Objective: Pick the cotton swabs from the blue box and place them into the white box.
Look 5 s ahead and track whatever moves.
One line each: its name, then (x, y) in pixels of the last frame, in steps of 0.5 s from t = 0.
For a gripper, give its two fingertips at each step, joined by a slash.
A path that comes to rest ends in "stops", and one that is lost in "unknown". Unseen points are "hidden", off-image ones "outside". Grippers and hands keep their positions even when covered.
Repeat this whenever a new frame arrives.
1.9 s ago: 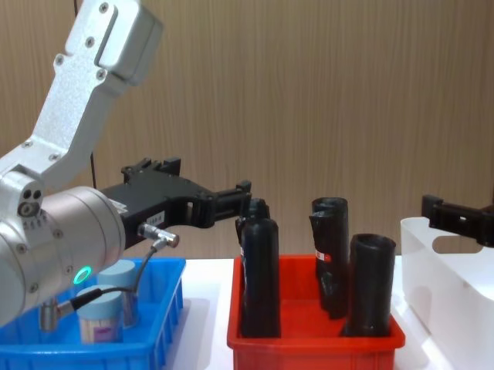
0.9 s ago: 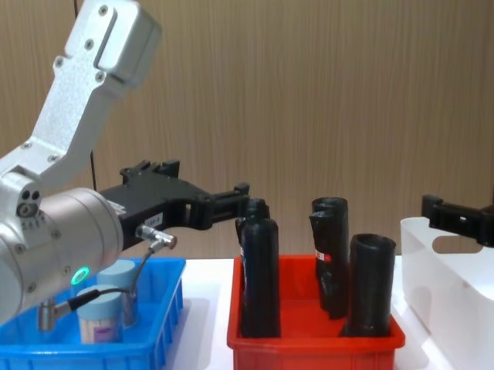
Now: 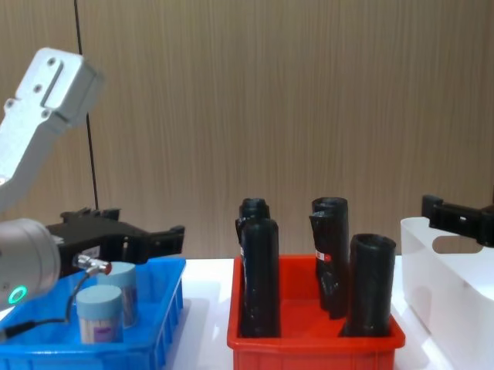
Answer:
cotton swab jar with blue lid: (100, 317) (100, 317) (100, 317) (100, 317) (100, 317) (100, 317) (104, 316) (112, 285) (143, 233) (195, 200) (236, 198)
left gripper: (115, 214)/(180, 234) (78, 247)/(145, 261) (55, 271)/(123, 279) (49, 274)/(117, 282) (64, 282)/(123, 288) (82, 297)/(135, 303) (99, 299)/(131, 305) (108, 267)/(138, 272) (135, 213)/(171, 221) (186, 176)/(223, 185) (233, 168)/(263, 179)

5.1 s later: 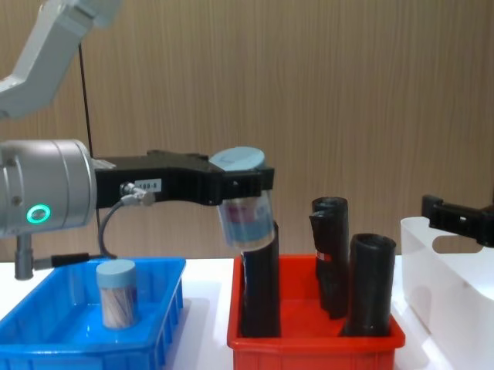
cotton swab jar with blue lid: (243, 199) (247, 217) (252, 213) (259, 208) (267, 203) stops
left gripper: (242, 167)/(270, 179) (247, 181)/(270, 196) (250, 174)/(273, 190) (256, 169)/(279, 183) (263, 164)/(285, 178) (266, 163)/(288, 177) stops
right gripper: (426, 205)/(492, 194) (426, 205)/(492, 194) (426, 205)/(492, 194) (416, 211)/(483, 197) (403, 218)/(469, 200) (377, 230)/(437, 205) (327, 242)/(378, 206) (281, 246)/(328, 205) (256, 243)/(301, 201) (243, 249)/(285, 207) (241, 246)/(276, 211)

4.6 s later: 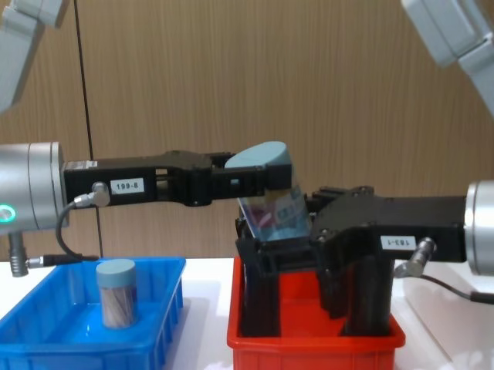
cotton swab jar with blue lid: (271, 201) (267, 202) (265, 201) (264, 195) (294, 194) (363, 191) (432, 186) hidden hidden hidden hidden
left gripper: (266, 163)/(289, 177) (266, 161)/(289, 175) (264, 160)/(289, 175) (257, 160)/(291, 179) (255, 160)/(292, 180) (255, 160)/(292, 180) (255, 160)/(292, 180) (255, 160)/(292, 180) (255, 160)/(292, 180) (254, 164)/(293, 184) (248, 171)/(293, 192)
right gripper: (241, 251)/(283, 208) (241, 245)/(274, 211) (241, 238)/(268, 212) (240, 232)/(267, 206) (269, 228)/(296, 204) (341, 221)/(368, 200) (409, 214)/(436, 197) (449, 229)/(469, 214) (482, 251)/(492, 237) (481, 253)/(492, 238) (467, 249)/(492, 234)

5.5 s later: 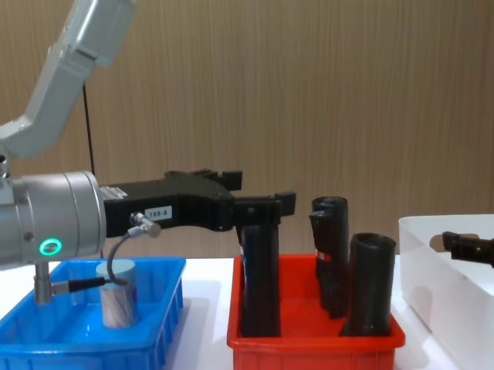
left gripper: (239, 180)/(292, 203) (222, 180)/(282, 204) (203, 175)/(268, 199) (187, 169)/(255, 192) (176, 165)/(247, 188) stops
right gripper: (446, 240)/(492, 226) (432, 221)/(492, 208) (426, 208)/(492, 197) (425, 205)/(492, 194) (425, 206)/(492, 195) (418, 214)/(487, 201) (397, 239)/(460, 222) (372, 265)/(431, 244) (362, 267)/(412, 247) (354, 263)/(396, 246) (347, 258)/(379, 245)

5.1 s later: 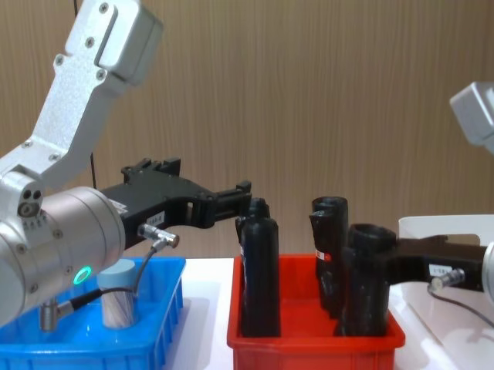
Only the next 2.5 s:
black garbage bag roll: (367, 284) (403, 237) (440, 190) (473, 172) (491, 216) (492, 257)
right gripper: (346, 257)/(376, 245) (385, 204)/(415, 194) (424, 150)/(455, 144) (459, 130)/(485, 125) (475, 160)/(492, 154) (472, 180)/(492, 173)

